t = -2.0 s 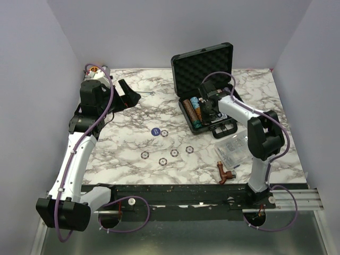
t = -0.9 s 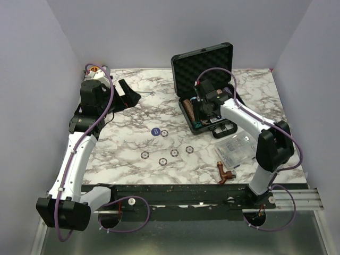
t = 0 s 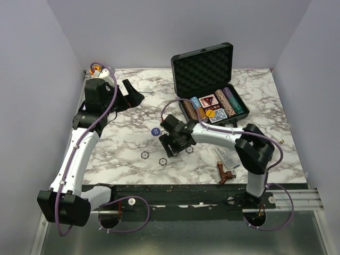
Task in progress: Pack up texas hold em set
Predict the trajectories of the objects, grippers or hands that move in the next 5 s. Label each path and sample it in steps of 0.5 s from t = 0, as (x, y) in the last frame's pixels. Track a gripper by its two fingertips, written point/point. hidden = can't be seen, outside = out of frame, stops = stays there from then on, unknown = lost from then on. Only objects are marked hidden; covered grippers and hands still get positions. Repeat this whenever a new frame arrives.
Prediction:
grey and white poker chip: (144, 155) (144, 155) (144, 155) (149, 154) (162, 153) (164, 152) hidden hidden hidden hidden (164, 152)
grey and white poker chip: (163, 161) (163, 161) (163, 161) (163, 161) (163, 161) (163, 161) (163, 161) (163, 161) (163, 161) (163, 157) (164, 153)
robot's left gripper: (127, 100)/(143, 96) (116, 98)/(134, 93) stops
robot's right gripper: (168, 156)/(179, 150) (142, 159)/(155, 154) (141, 158)/(151, 153) (142, 158)/(149, 154) (161, 154)/(166, 151) (165, 153)/(172, 150) (157, 163)/(168, 157) (159, 164)/(168, 160) (161, 163)/(166, 160) (162, 158)/(167, 155) (161, 150)/(167, 148)

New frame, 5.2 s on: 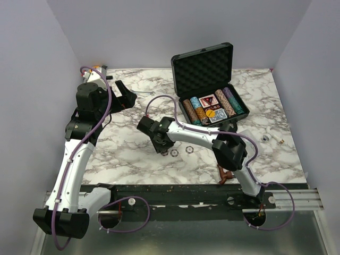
grey and white poker chip: (174, 153) (174, 153) (174, 153) (174, 153) (174, 153) (172, 150) (169, 147) (167, 149) stops
robot's right gripper: (161, 151)/(167, 148) (161, 153)/(170, 149) (166, 155)/(179, 149) (169, 156)/(179, 149) (172, 155)/(177, 151) (172, 153)/(177, 149) (167, 148)/(172, 144) (164, 150)/(169, 146) (161, 153)/(171, 147) (161, 141)/(173, 135) (159, 135)/(169, 130)

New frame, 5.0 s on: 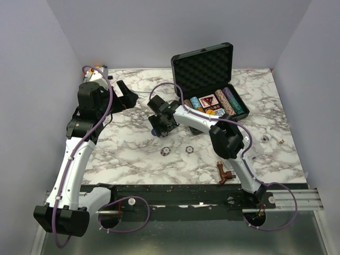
grey and white poker chip: (164, 133) (164, 133) (165, 135) (165, 138) (165, 138) (165, 138) (166, 138) stops
robot's right gripper: (159, 136)/(169, 131) (161, 136)/(167, 133) (168, 137)/(172, 135) (165, 138)/(174, 133) (161, 140)/(171, 136) (161, 140)/(170, 136) (161, 139)/(168, 135) (163, 138)/(168, 135) (171, 137)/(172, 136) (162, 141)/(173, 135) (161, 143)/(171, 137)

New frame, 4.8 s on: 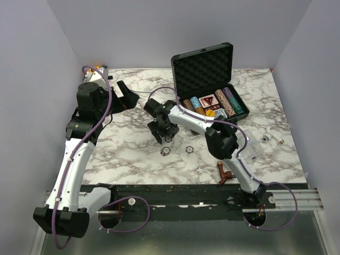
grey and white poker chip: (168, 139) (166, 141) (166, 140) (167, 140) (166, 149) stops
robot's right gripper: (161, 143)/(172, 137) (164, 142)/(169, 139) (165, 140)/(170, 137) (165, 144)/(170, 141) (163, 150)/(168, 147) (160, 151)/(171, 144) (179, 147)/(193, 143) (184, 151)/(195, 148) (185, 152)/(194, 149) (184, 152)/(193, 150) (185, 152)/(191, 150)

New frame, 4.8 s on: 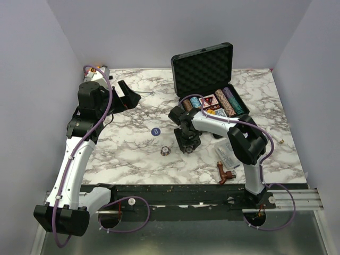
grey and white poker chip: (189, 150) (185, 149) (175, 148) (165, 147) stops
robot's left gripper: (123, 100)/(140, 96) (123, 100)/(140, 96) (123, 100)/(140, 96) (123, 100)/(140, 96) (123, 100)/(140, 96) (124, 101)/(142, 97) (147, 145)/(163, 140) (155, 161)/(171, 151) (160, 157)/(174, 147) (160, 159)/(172, 150) (163, 158)/(171, 151)
robot's right gripper: (184, 152)/(193, 149) (185, 151)/(191, 149) (172, 149)/(177, 147) (163, 149)/(168, 147) (163, 151)/(169, 148) (166, 145)/(178, 141) (199, 128)/(212, 129) (200, 125)/(213, 126) (200, 122)/(213, 123) stops

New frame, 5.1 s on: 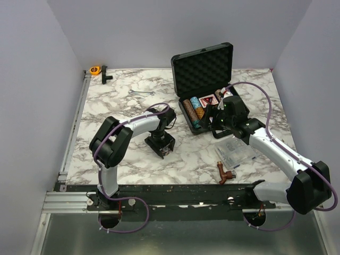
grey and white poker chip: (165, 152) (164, 152) (163, 152) (163, 152) (162, 152) (161, 151) (162, 147) (171, 140) hidden hidden hidden
grey and white poker chip: (166, 151) (164, 151) (163, 152) (163, 152) (162, 152) (161, 150) (162, 147) (171, 140) hidden hidden hidden
grey and white poker chip: (165, 150) (164, 151) (163, 151) (162, 151) (161, 151) (161, 150) (162, 146) (171, 139) hidden hidden hidden
grey and white poker chip: (166, 149) (163, 150) (162, 151) (162, 151) (161, 151) (161, 150) (162, 146) (172, 139) (175, 140) hidden hidden
robot's left gripper: (163, 158)/(170, 151) (161, 157)/(168, 152) (161, 157)/(168, 152) (160, 157)/(168, 151) (159, 156)/(165, 152) (159, 156)/(165, 151) (161, 149)/(167, 145) (173, 144)/(179, 140) (178, 145)/(183, 140) (181, 143)/(186, 138) (173, 137)/(182, 129)
robot's right gripper: (199, 123)/(212, 123) (199, 123)/(211, 123) (199, 123)/(211, 123) (198, 124)/(211, 125) (197, 125)/(210, 125) (193, 142)/(202, 144) (179, 146)/(185, 148) (176, 140)/(181, 142) (178, 140)/(180, 141) (180, 140)/(180, 140) (184, 136)/(184, 136)

